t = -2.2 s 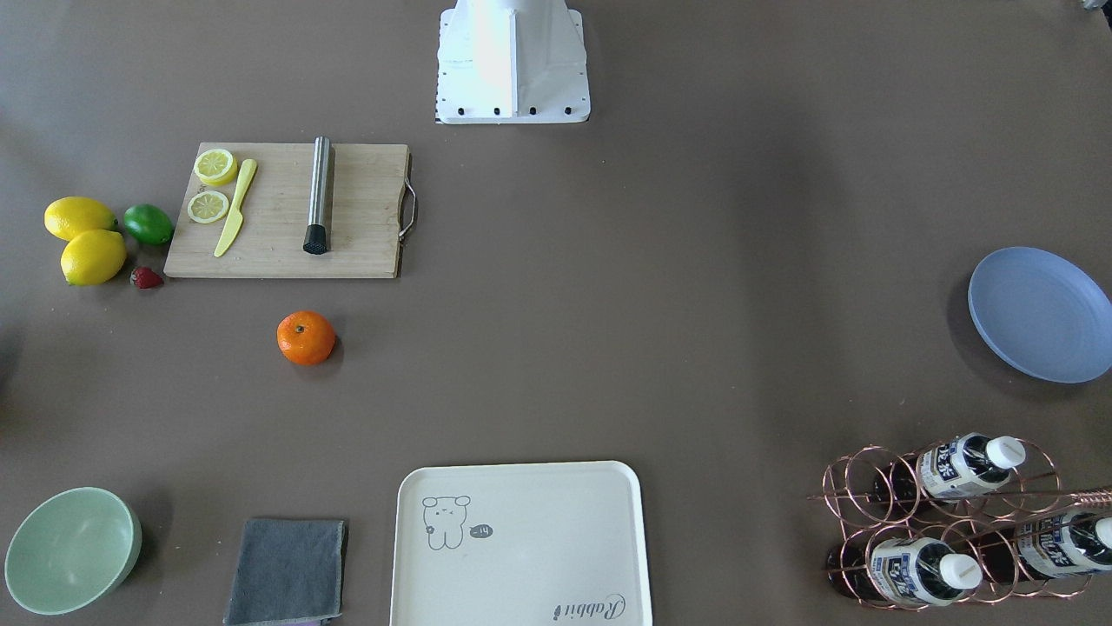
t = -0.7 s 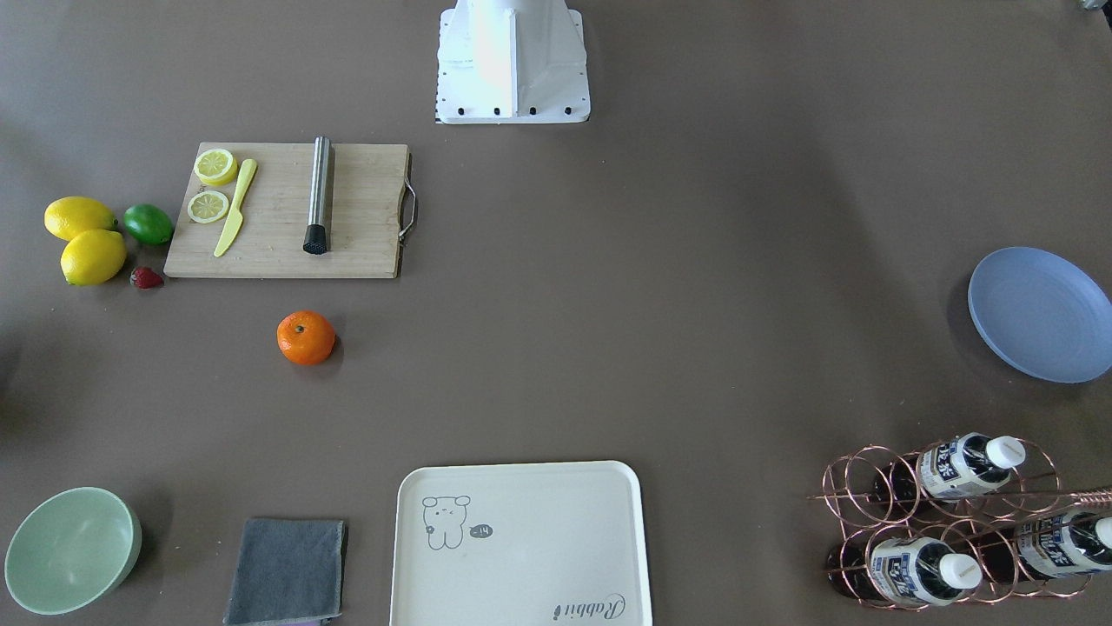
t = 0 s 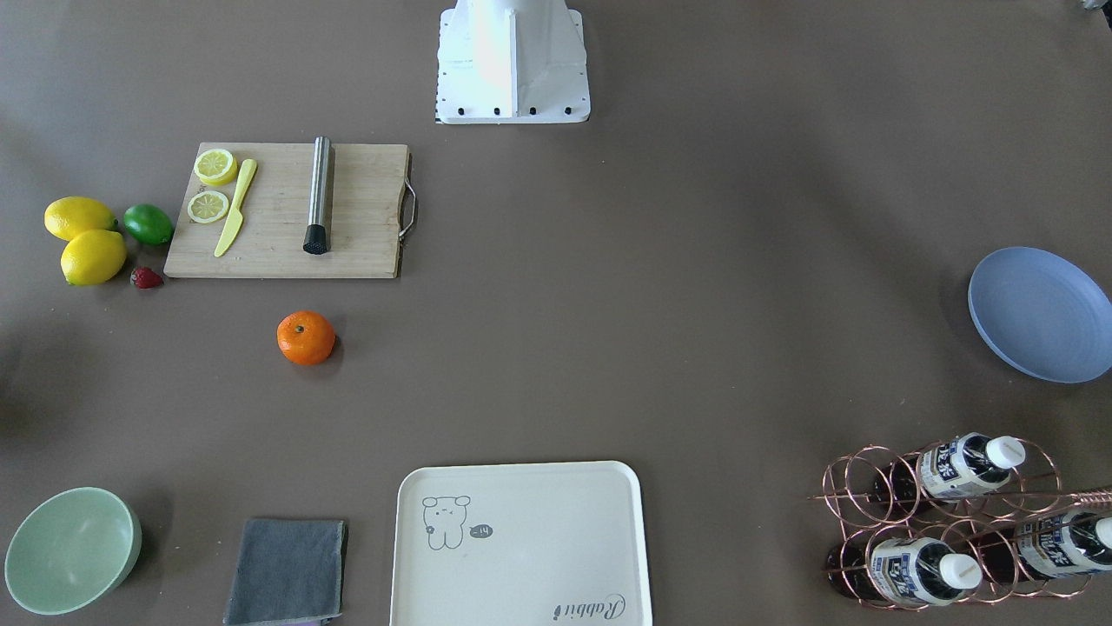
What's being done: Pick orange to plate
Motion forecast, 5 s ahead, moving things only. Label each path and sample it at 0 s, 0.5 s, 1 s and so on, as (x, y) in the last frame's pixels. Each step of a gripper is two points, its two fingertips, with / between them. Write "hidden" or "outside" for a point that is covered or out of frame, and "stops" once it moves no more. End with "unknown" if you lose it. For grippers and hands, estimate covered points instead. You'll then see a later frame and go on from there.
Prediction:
blue plate: (1044, 315) (1044, 315) (1044, 315) (1044, 315) (1044, 315) (1038, 308) (1026, 296) (1013, 284) (986, 269) (941, 250) (868, 236)
robot's left gripper: outside outside outside/(1105, 273) outside/(1085, 271) outside/(1075, 267) (1106, 272)/(1060, 264) (1094, 270)/(1059, 266) (1073, 273)/(1069, 272) (1061, 273)/(1059, 273) (1046, 241)/(1045, 241) (942, 219)/(940, 218)

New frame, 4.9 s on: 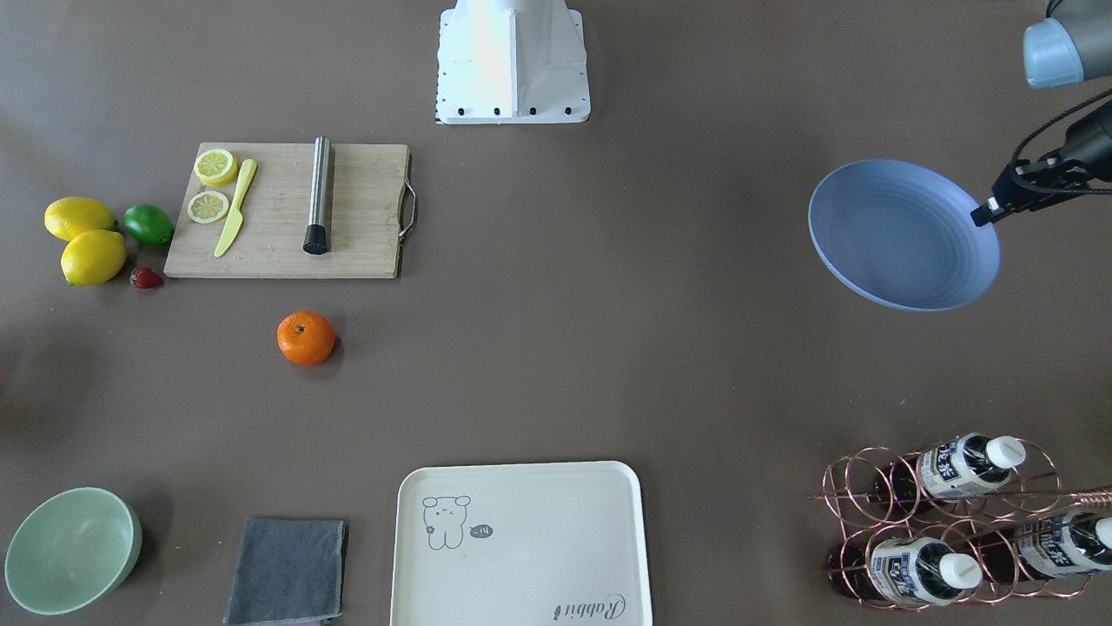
blue plate: (903, 235) (713, 244) (568, 251) (530, 254) (519, 255) (509, 255) stops
robot's left gripper: (973, 219)/(971, 219) (769, 229)/(767, 229) (643, 240)/(640, 240) (602, 237)/(599, 236) (584, 227)/(581, 227) (576, 242)/(574, 242) (598, 262)/(568, 260) (634, 273)/(577, 270) (643, 279)/(585, 272) (652, 288)/(592, 281) (711, 319)/(648, 305)
robot's right gripper: outside outside outside (110, 295)/(27, 303) (203, 296)/(126, 300) (220, 299)/(143, 303) (239, 316)/(166, 321) (276, 335)/(206, 340) (313, 340)/(246, 345) (336, 345)/(272, 349) (337, 346)/(279, 350)

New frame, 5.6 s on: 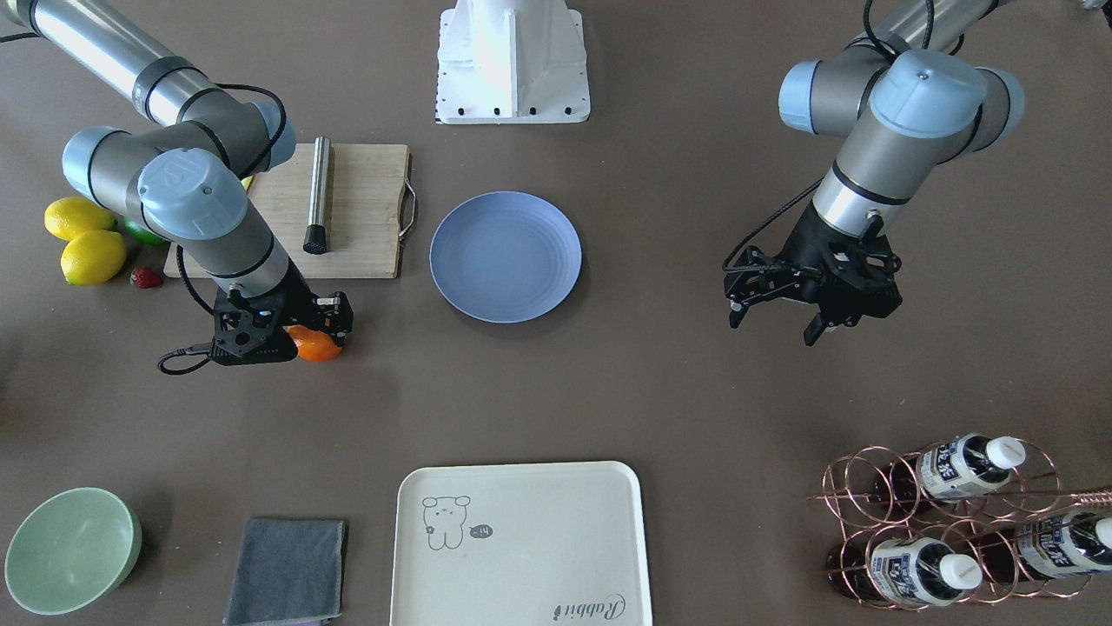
orange: (314, 336) (358, 320) (411, 289) (465, 256) (501, 236) stops
robot's left gripper: (803, 340)/(734, 324) (892, 348)/(817, 328) (1033, 351)/(949, 329) (1105, 338)/(1019, 319) outside/(1060, 309) outside/(1079, 300) outside/(1110, 290) outside outside outside outside
robot's right gripper: (339, 343)/(291, 347) (380, 327)/(330, 332) (472, 281)/(423, 284) (519, 244)/(474, 246) (525, 240)/(481, 242) (529, 240)/(483, 241) (527, 235)/(465, 235) (430, 220)/(357, 216) (146, 250)/(58, 255) outside outside

